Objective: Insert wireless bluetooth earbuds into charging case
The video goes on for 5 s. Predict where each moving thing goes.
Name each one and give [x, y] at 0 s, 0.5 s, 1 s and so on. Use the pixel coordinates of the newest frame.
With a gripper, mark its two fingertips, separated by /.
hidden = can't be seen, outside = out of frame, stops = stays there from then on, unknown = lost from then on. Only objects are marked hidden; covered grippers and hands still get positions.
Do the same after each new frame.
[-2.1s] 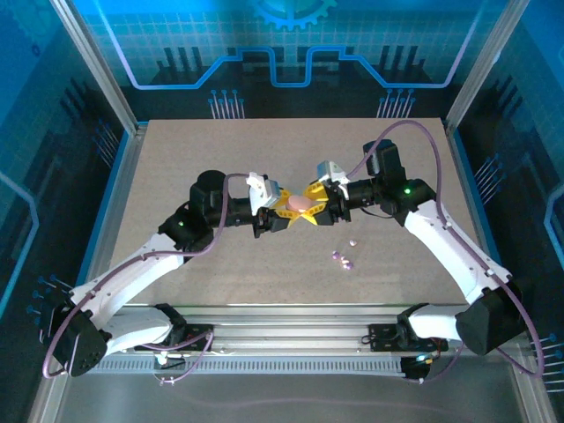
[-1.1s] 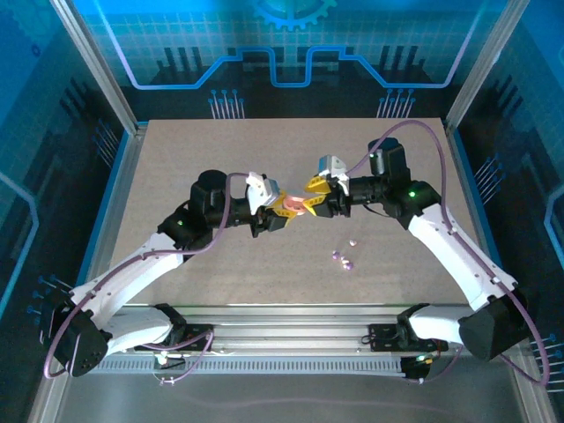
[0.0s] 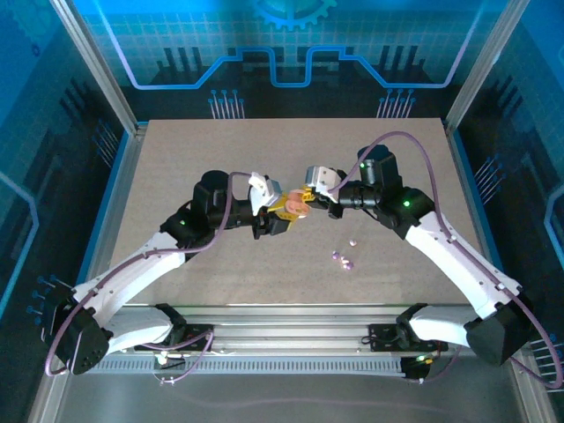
robot's right gripper: [300, 190]/[301, 187] [301, 190]/[302, 188] [301, 191]/[301, 188] [300, 191]/[301, 188] [300, 193]/[303, 181] [304, 189]/[311, 173] [324, 175]/[335, 160] [352, 214]/[361, 217] [353, 239]/[360, 242] [352, 241]/[359, 244] [350, 234]/[358, 236]

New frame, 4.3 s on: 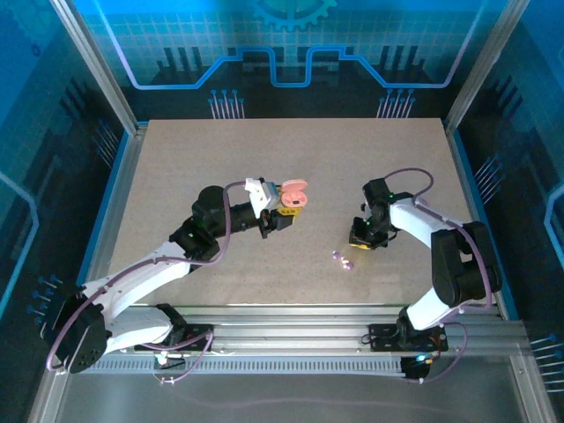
pink earbud: hidden hidden hidden [343, 240] [343, 243] [344, 246] [340, 248] [333, 251] [328, 253] stops
robot's right gripper: [353, 241]/[359, 243] [350, 236]/[358, 238] [351, 233]/[356, 234] [343, 232]/[347, 234] [349, 234]/[355, 238] [343, 233]/[352, 237] [336, 238]/[344, 242] [327, 244]/[334, 246] [322, 245]/[329, 246] [320, 238]/[330, 238] [322, 247]/[333, 247]

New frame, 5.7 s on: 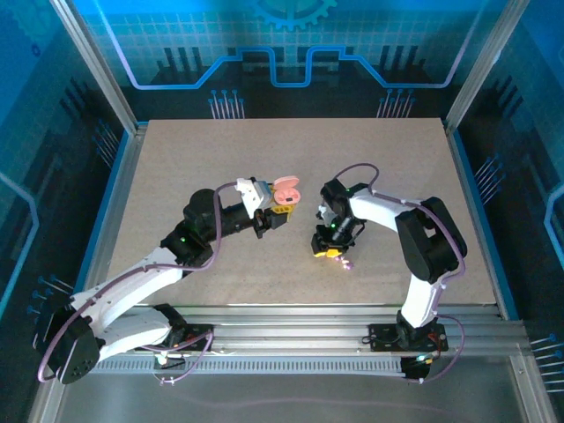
pink earbud: hidden hidden [323, 253] [323, 253] [321, 252] [317, 227] [313, 199] [308, 195] [301, 196] stops
robot's right gripper: [316, 253]/[326, 254] [313, 252]/[323, 252] [316, 247]/[325, 245] [317, 249]/[324, 248] [318, 250]/[323, 249] [315, 211]/[317, 212] [314, 193]/[314, 194] [306, 188]/[307, 190] [301, 185]/[302, 186] stops

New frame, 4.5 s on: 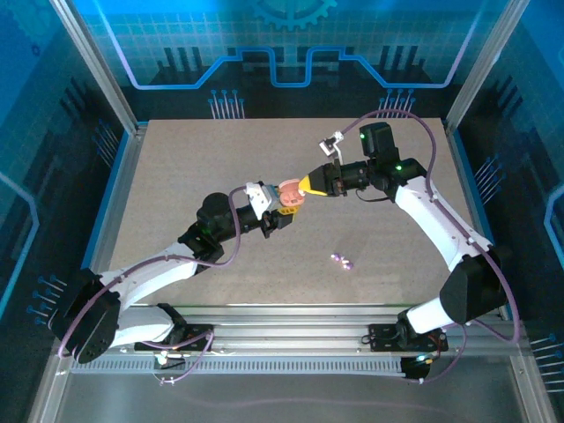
robot's right gripper: [301, 184]/[302, 185] [300, 184]/[301, 186] [298, 187]/[300, 188] [298, 188]/[301, 190] [299, 188]/[303, 190] [301, 186]/[306, 188] [303, 188]/[306, 189] [301, 189]/[304, 190] [313, 183]/[318, 184] [344, 239]/[353, 242] [340, 252]/[349, 255]

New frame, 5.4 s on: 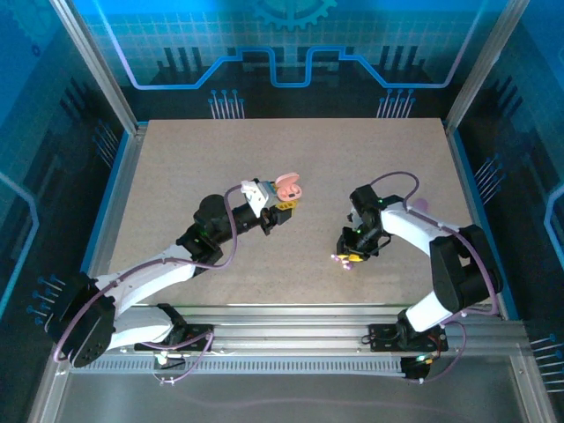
pink earbud: [344, 260] hidden hidden hidden hidden [348, 253] hidden [352, 251] stops
robot's right gripper: [340, 253]/[349, 256] [340, 257]/[349, 260] [341, 256]/[349, 258] [345, 246]/[355, 247] [346, 244]/[357, 245] [342, 249]/[355, 249] [349, 251]/[362, 251] [354, 250]/[365, 251] [351, 247]/[361, 251] [350, 248]/[359, 252] [345, 238]/[353, 242]

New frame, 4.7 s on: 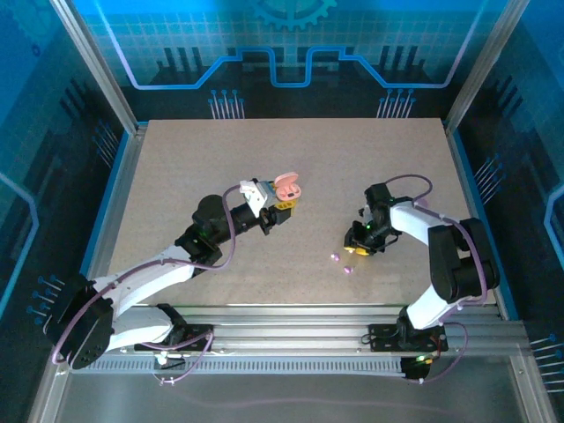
pink earbud: [351, 250] [348, 249] [346, 248] [344, 252] [342, 256] [343, 255] [342, 249] [342, 249] [335, 241] stops
robot's right gripper: [347, 245]/[356, 249] [341, 236]/[351, 239] [340, 232]/[350, 235] [338, 244]/[347, 246] [336, 250]/[344, 253] [342, 251]/[350, 253] [339, 239]/[348, 240] [340, 242]/[346, 243] [335, 235]/[339, 236] [341, 228]/[346, 231] [330, 224]/[340, 226]

